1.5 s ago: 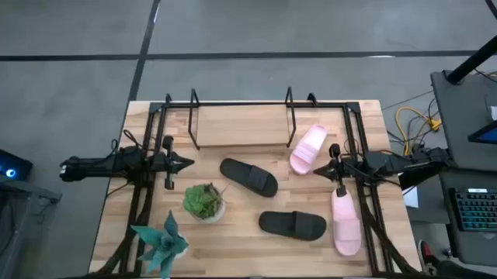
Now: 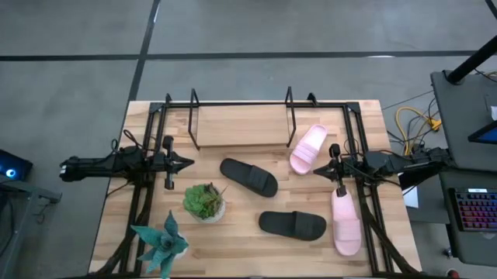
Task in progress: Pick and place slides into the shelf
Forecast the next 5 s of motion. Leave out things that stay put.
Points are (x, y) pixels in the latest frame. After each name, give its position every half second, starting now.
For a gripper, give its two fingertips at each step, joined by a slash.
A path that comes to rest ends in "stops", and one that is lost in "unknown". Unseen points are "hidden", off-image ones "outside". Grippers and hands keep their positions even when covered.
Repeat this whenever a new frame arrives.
robot's right gripper: (313, 172)/(313, 172) (313, 172)/(313, 171) (313, 172)/(313, 172) (313, 172)/(313, 172) (313, 172)/(313, 171) (313, 172)/(313, 172) (313, 172)/(313, 172) (313, 172)/(313, 172) (313, 172)/(313, 171) (313, 171)/(313, 171) (314, 157)/(315, 153)

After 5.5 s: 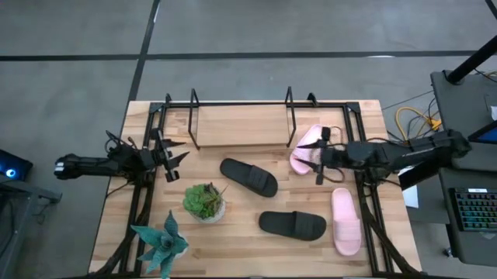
robot's right gripper: (294, 158)/(296, 147) (296, 159)/(299, 151) (300, 164)/(302, 158) (301, 162)/(302, 157) (302, 159)/(304, 155) (307, 158)/(308, 154) (307, 155)/(309, 149) (308, 151)/(309, 149) (307, 149)/(307, 149) (308, 144)/(308, 144) (304, 143)/(304, 143)

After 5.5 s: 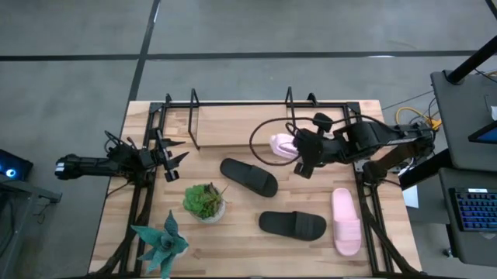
pink slide sandal: (298, 146) (272, 142) (249, 139) (239, 143) (240, 146) (239, 146) (238, 146) (234, 144) (229, 142) (224, 149) (216, 165)
robot's left gripper: (189, 145)/(192, 153) (189, 145)/(192, 153) (191, 146)/(193, 154) (198, 141)/(202, 156) (218, 139)/(221, 153) (226, 137)/(228, 150) (227, 140)/(228, 144) (225, 140)/(225, 142) (217, 135)/(218, 137) (216, 137)/(216, 139) (208, 154)/(208, 156)
robot's right gripper: (293, 142)/(293, 142) (269, 132)/(269, 132) (250, 137)/(250, 137) (245, 139)/(245, 139) (245, 139)/(245, 139) (245, 139)/(245, 139) (245, 139)/(245, 139) (246, 138)/(246, 133) (256, 138)/(257, 126) (259, 167)/(256, 158) (261, 176)/(258, 169)

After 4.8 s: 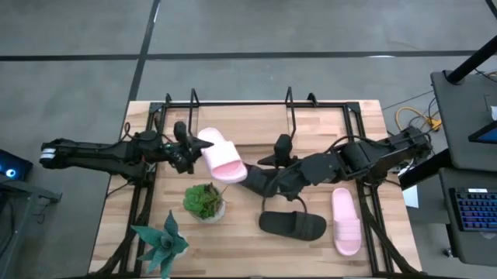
pink slide sandal: (222, 156) (207, 178) (203, 190) (209, 189) (211, 188) (210, 186) (209, 175) (211, 158) (212, 148) (214, 136) (218, 121)
robot's left gripper: (213, 145)/(213, 147) (205, 162)/(206, 163) (209, 173)/(209, 174) (215, 171)/(216, 173) (216, 171)/(216, 173) (216, 171)/(216, 172) (214, 154)/(215, 164) (208, 146)/(210, 161) (205, 136)/(208, 151) (196, 128)/(201, 142) (188, 125)/(195, 139)
robot's right gripper: (261, 171)/(259, 163) (253, 175)/(252, 168) (244, 174)/(243, 167) (229, 170)/(227, 161) (225, 168)/(222, 159) (224, 165)/(223, 162) (224, 155)/(224, 153) (228, 136)/(227, 135) (231, 128)/(230, 126) (232, 120)/(232, 118) (238, 109)/(238, 108)

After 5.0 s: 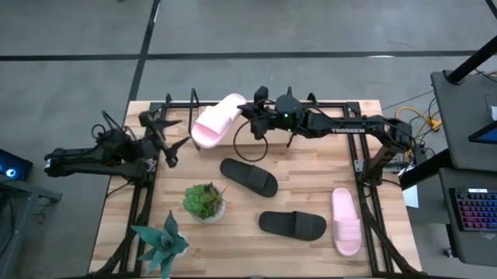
pink slide sandal: (218, 121) (225, 111) (229, 106) (230, 108) (229, 109) (229, 108) (222, 104) (206, 98) (216, 108) (218, 114) (214, 119)
robot's left gripper: (188, 125)/(195, 139) (199, 129)/(204, 143) (210, 119)/(215, 132) (207, 115)/(212, 127) (212, 116)/(216, 126) (215, 122)/(215, 122) (210, 119)/(210, 119) (205, 119)/(206, 120) (216, 128)/(217, 128) (219, 133)/(219, 134) (215, 137)/(215, 137)
robot's right gripper: (238, 109)/(238, 108) (246, 101)/(245, 100) (248, 101)/(248, 99) (248, 101)/(248, 100) (248, 101)/(248, 99) (248, 100)/(248, 99) (251, 90)/(253, 81) (252, 77)/(257, 67) (257, 73)/(263, 63) (257, 75)/(262, 65) (257, 77)/(262, 67)

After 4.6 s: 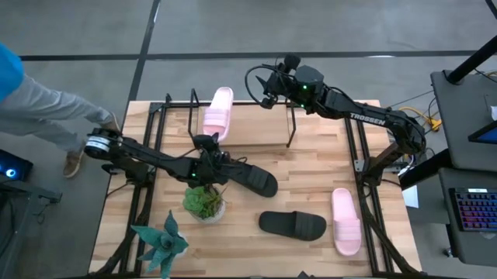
pink slide sandal: (218, 115) (213, 120) (214, 125) stops
robot's left gripper: (218, 134)/(218, 135) (214, 136)/(214, 137) (214, 137)/(214, 139) (216, 139)/(217, 147) (216, 141)/(217, 150) (215, 140)/(216, 149) (215, 136)/(215, 144) (215, 136)/(216, 144) (213, 132)/(214, 139) (214, 131)/(214, 139) (212, 132)/(213, 133)

